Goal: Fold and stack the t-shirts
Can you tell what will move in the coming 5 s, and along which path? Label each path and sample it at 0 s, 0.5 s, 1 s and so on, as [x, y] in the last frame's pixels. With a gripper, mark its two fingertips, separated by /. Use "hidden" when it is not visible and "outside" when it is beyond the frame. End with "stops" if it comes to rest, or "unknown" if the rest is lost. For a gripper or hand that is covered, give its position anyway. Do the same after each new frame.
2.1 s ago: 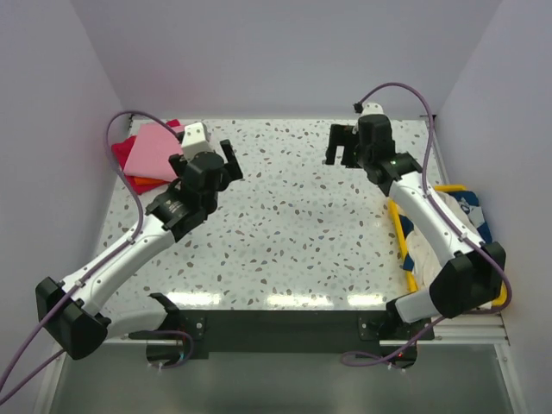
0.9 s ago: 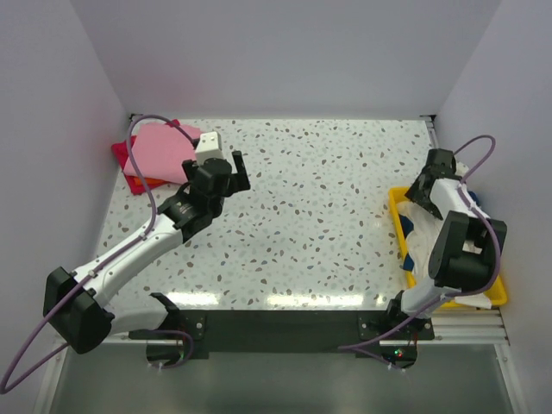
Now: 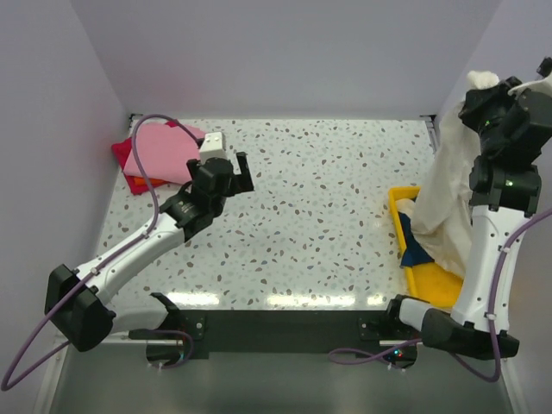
cream t-shirt: [448, 185] [322, 97] [278, 154] [267, 190] [263, 203] [264, 202] [263, 200] [260, 201] [263, 204] stops
robot's left gripper: [216, 176]/[247, 172] [213, 175]/[245, 170] [205, 181]/[236, 175] [190, 229]/[219, 220] [187, 243]/[212, 230] [204, 240]/[218, 232] [203, 214]/[203, 214] [168, 225]/[190, 210] [196, 193]/[219, 185] [241, 157]/[259, 153] [247, 164]/[265, 161]
robot's right gripper: [472, 91]/[472, 91] [348, 13]/[348, 13] [336, 116]/[359, 123] [300, 176]/[326, 174] [240, 216]/[260, 202] [258, 204]/[258, 204] [311, 149]/[311, 149] [342, 218]/[359, 217] [344, 205]/[362, 206] [341, 208]/[354, 211] [343, 216]/[357, 220]

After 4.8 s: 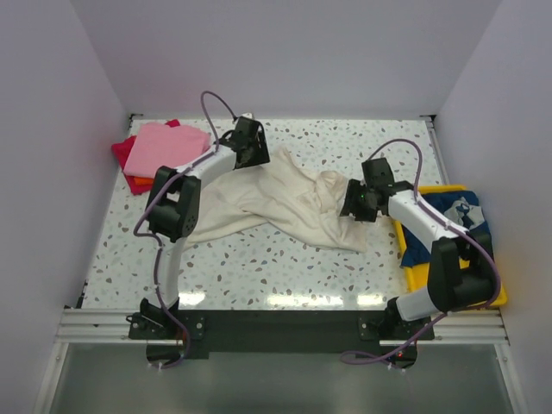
robot's left gripper: [249, 163]/[266, 159] [250, 170]/[258, 169] [245, 167]/[245, 167] [196, 226]/[216, 218] [217, 192]/[231, 190] [227, 192]/[239, 194] [229, 197]/[237, 199] [230, 198]/[239, 200] [230, 200]/[237, 201] [229, 195]/[229, 195] [198, 178]/[198, 178]
robot's right gripper: [341, 214]/[355, 218] [347, 221]/[361, 226] [353, 221]/[366, 227] [353, 221]/[366, 227] [351, 222]/[363, 227] [351, 221]/[363, 227] [351, 222]/[362, 228] [350, 222]/[362, 228] [350, 223]/[362, 229] [355, 222]/[367, 228] [363, 225]/[372, 229]

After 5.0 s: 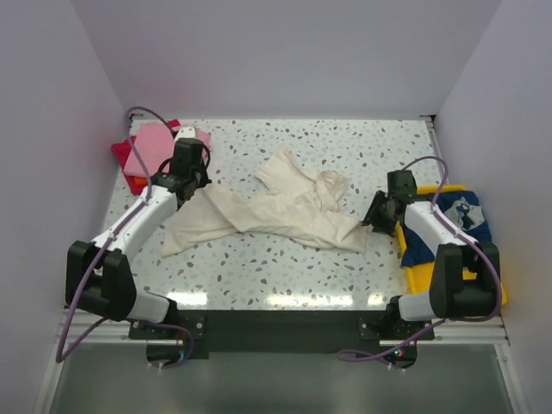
cream t-shirt: [267, 209] [267, 209] [267, 209] [266, 198] [264, 164] [287, 114] [291, 147] [273, 143] [296, 99] [298, 172] [260, 209]
robot's left gripper: [200, 176]/[200, 176] [188, 185]/[188, 185] [187, 190]/[187, 190] [180, 163]/[180, 163] [162, 108]/[162, 108] [120, 55]/[120, 55] [134, 56]/[134, 56] [162, 73]/[162, 73] [94, 53]/[94, 53] [38, 64]/[38, 64] [153, 145]/[175, 140]
robot's right gripper: [363, 224]/[372, 229] [363, 228]/[371, 232] [362, 228]/[363, 228] [377, 179]/[377, 179] [390, 98]/[390, 98] [443, 8]/[443, 8] outside [400, 27]/[400, 27] outside outside [356, 81]/[357, 81]

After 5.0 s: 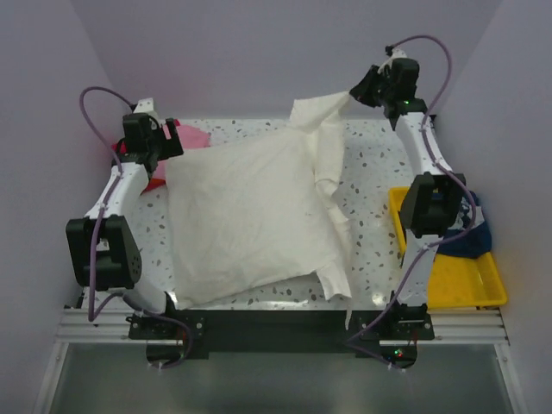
cream t-shirt: [257, 211] [263, 216] [263, 216] [263, 216] [263, 215] [263, 212] [267, 211] [267, 211] [267, 208] [267, 200] [269, 193]
robot's left gripper: [153, 149]/[179, 144] [163, 146]/[192, 140] [195, 208]/[220, 198] [195, 218]/[220, 208] [194, 223]/[218, 212] [182, 218]/[206, 206] [181, 205]/[206, 197] [178, 210]/[204, 199] [181, 224]/[205, 212] [180, 204]/[204, 194] [175, 207]/[201, 197]
robot's right gripper: [350, 91]/[353, 92] [318, 137]/[341, 142] [322, 172]/[337, 175] [326, 178]/[337, 181] [331, 183]/[332, 183] [346, 163]/[346, 163] [339, 151]/[354, 154] [331, 151]/[351, 153] [318, 195]/[335, 199] [316, 187]/[334, 191] [316, 175]/[333, 180]

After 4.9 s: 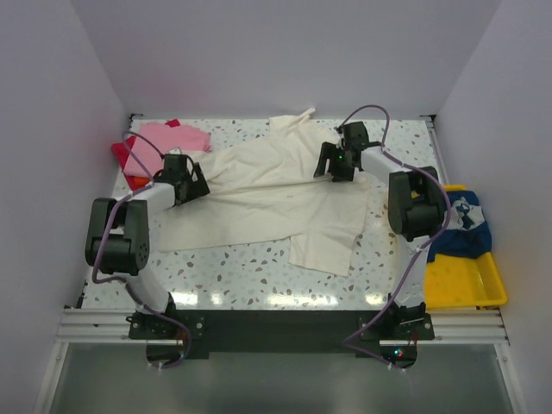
robot's left gripper: [179, 200]/[204, 191] [158, 237]/[180, 217] [156, 257]/[167, 240] [162, 257]/[168, 248] [164, 251]/[165, 249] [161, 241]/[161, 240] [161, 238]/[161, 238] [162, 239]/[162, 238] [162, 236]/[163, 236] [162, 236]/[162, 236] [160, 246]/[160, 245]
robot's right gripper: [316, 176]/[333, 180] [315, 168]/[333, 173] [319, 167]/[337, 172] [321, 180]/[339, 184] [324, 183]/[343, 187] [336, 232]/[357, 236] [341, 270]/[355, 274] [343, 272]/[354, 275] [345, 273]/[348, 274] [349, 278]/[349, 278] [357, 284]/[357, 284]

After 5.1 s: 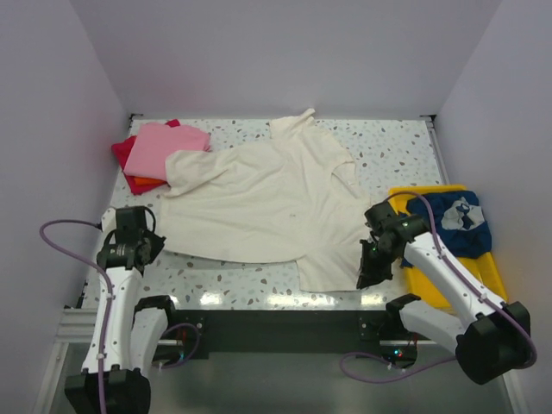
cream t-shirt: [272, 203] [270, 203] [267, 196] [265, 190] [264, 187] stops
robot's left gripper: [158, 246]/[158, 246] [159, 253]/[159, 252] [164, 233]/[164, 232] [160, 220]/[160, 220] [159, 215]/[160, 215] [159, 214]/[159, 213] [146, 225]/[162, 201] [173, 229]/[192, 209] [173, 231]/[193, 212] stops
robot's right gripper: [358, 287]/[358, 287] [356, 277]/[356, 277] [338, 225]/[338, 225] [334, 178]/[334, 178] [335, 160]/[335, 160] [333, 160]/[333, 160] [324, 162]/[336, 165] [311, 199]/[319, 201] [311, 203]/[319, 204] [310, 210]/[315, 211] [307, 199]/[307, 199]

